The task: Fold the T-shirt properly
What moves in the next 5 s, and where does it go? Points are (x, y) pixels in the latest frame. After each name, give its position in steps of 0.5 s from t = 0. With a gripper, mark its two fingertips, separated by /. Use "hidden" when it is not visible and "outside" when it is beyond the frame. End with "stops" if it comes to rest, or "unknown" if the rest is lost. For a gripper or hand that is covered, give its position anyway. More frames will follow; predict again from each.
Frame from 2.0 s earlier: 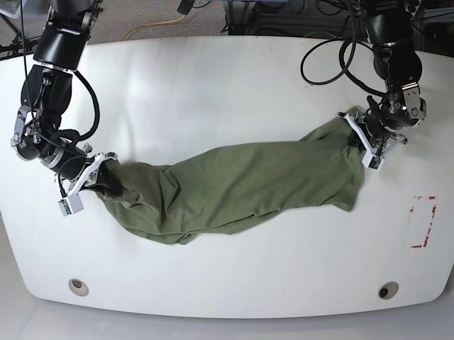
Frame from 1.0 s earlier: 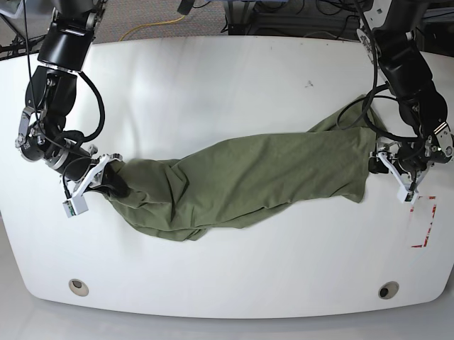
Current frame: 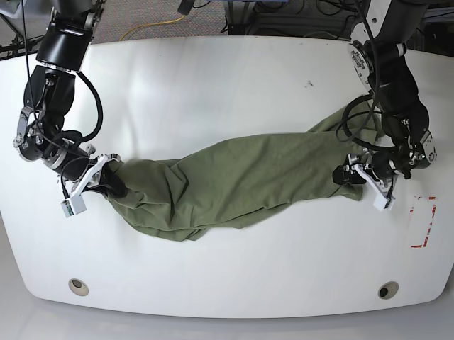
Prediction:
olive green T-shirt: (252, 176) (254, 173) (262, 186) (270, 213) (264, 266) (250, 273) (244, 220) (248, 172) (250, 152) (252, 135) (252, 133)
robot's left gripper: (354, 181)/(337, 182) (348, 175)/(347, 175) (371, 200)/(370, 199) (397, 253)/(396, 253) (444, 323)/(443, 323) (442, 322)/(440, 322) (408, 232)/(407, 232) (400, 137)/(399, 137) (404, 116)/(403, 115) (414, 111)/(393, 100) (430, 113)/(408, 105)
robot's right gripper: (120, 195)/(119, 195) (121, 194)/(120, 195) (109, 201)/(108, 201) (99, 259)/(99, 259) outside (66, 332)/(65, 332) (82, 238)/(81, 239) (100, 157)/(99, 157) (108, 111)/(108, 111) (115, 90)/(102, 95) (124, 88)/(106, 100)

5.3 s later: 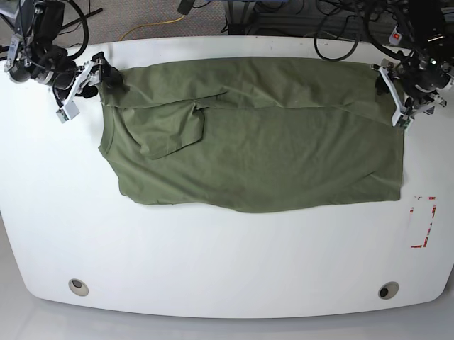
olive green T-shirt: (252, 132) (252, 140) (262, 127) (264, 127) (264, 127) (248, 116) stops
robot's left gripper: (403, 111)/(381, 100) (396, 104)/(375, 93) (405, 90)/(384, 78) (427, 104)/(403, 95) (416, 82)/(394, 74) (404, 76)/(382, 66) (421, 102)/(397, 93) (440, 148)/(416, 141) (435, 151)/(410, 143) stops
robot's right gripper: (118, 86)/(97, 94) (96, 83)/(78, 89) (92, 99)/(74, 106) (144, 96)/(127, 103) (143, 87)/(125, 95) (119, 74)/(102, 82) (100, 125)/(81, 133) (111, 185)/(95, 188) (157, 194)/(142, 198) (157, 185)/(156, 185) (154, 150)/(154, 151)

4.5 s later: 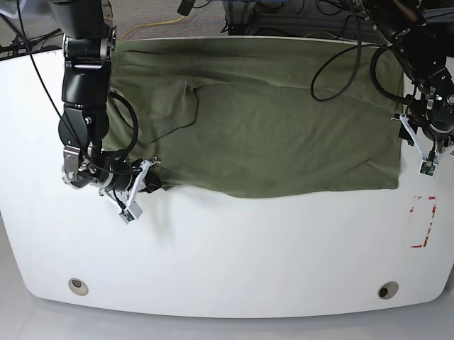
robot's left gripper: (437, 152)/(412, 144) (435, 152)/(411, 144) (434, 144)/(411, 136) (435, 150)/(411, 142) (434, 150)/(411, 142) (434, 150)/(410, 142) (434, 150)/(410, 142) outside/(437, 158) outside/(432, 159) (451, 166)/(428, 167) (419, 181)/(391, 184)
robot's right gripper: (157, 185)/(156, 185) (154, 150)/(154, 151) (160, 175)/(138, 188) (161, 180)/(139, 186) (163, 176)/(158, 178) (155, 224)/(153, 225) (166, 238)/(136, 251) (126, 197)/(101, 203) (141, 188)/(119, 190) (138, 191)/(132, 191) (139, 191)/(136, 191)

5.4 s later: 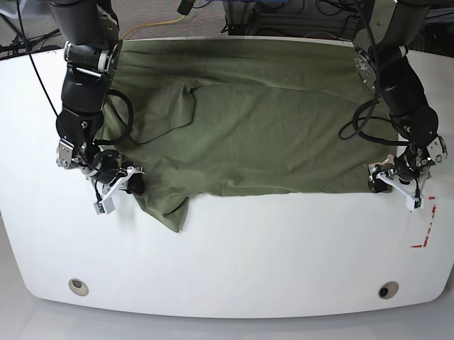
olive green T-shirt: (245, 120) (245, 121) (244, 126) (240, 133) (241, 117) (244, 102) (243, 101) (243, 101) (245, 100) stops
robot's left gripper: (402, 189)/(376, 196) (383, 195)/(378, 196) (389, 200)/(387, 200) (396, 197)/(394, 196) (408, 158)/(407, 157) (403, 107)/(400, 106) (415, 119)/(391, 110) (413, 116)/(390, 107) (413, 114)/(389, 105) (412, 114)/(389, 105) (405, 113)/(382, 103)
robot's right gripper: (139, 190)/(137, 190) (139, 191)/(137, 191) (133, 203)/(131, 203) (120, 212)/(118, 213) (107, 171)/(106, 172) (115, 122)/(107, 125) (125, 135)/(100, 143) (158, 158)/(136, 164) (173, 155)/(158, 160) (150, 159)/(150, 159) (125, 131)/(124, 132)

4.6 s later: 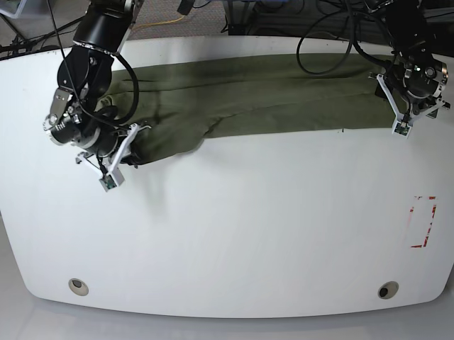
olive green T-shirt: (245, 99) (247, 97) (241, 98) (240, 99) (241, 99) (242, 99) (239, 99) (236, 99) stops
robot's left gripper: (412, 113)/(389, 104) (405, 113)/(382, 103) (408, 122)/(385, 113) (427, 110)/(401, 110) (417, 86)/(394, 89) (398, 95)/(377, 96) (374, 94)/(369, 94) (335, 116)/(329, 113) (314, 123)/(297, 112) (365, 123)/(343, 121) (376, 111)/(359, 122)
robot's right gripper: (138, 158)/(138, 159) (126, 123)/(125, 123) (117, 105)/(91, 112) (162, 104)/(137, 114) (162, 103)/(140, 111) (163, 103)/(143, 110) (158, 103)/(147, 107) (155, 103)/(153, 104) stops

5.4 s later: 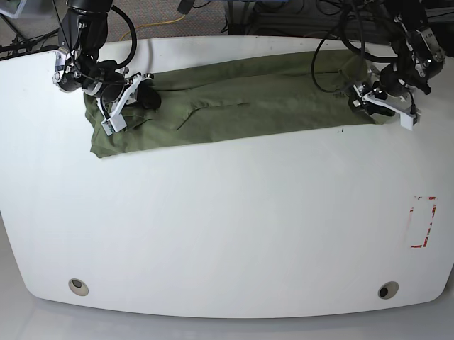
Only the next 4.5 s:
robot's left gripper: (376, 105)/(358, 116) (368, 107)/(349, 116) (381, 102)/(365, 113) (401, 107)/(383, 117) (383, 102)/(365, 112) (373, 107)/(355, 117) (371, 107)/(353, 117) (366, 112)/(362, 114) (374, 114)/(369, 114) (384, 110)/(365, 117)

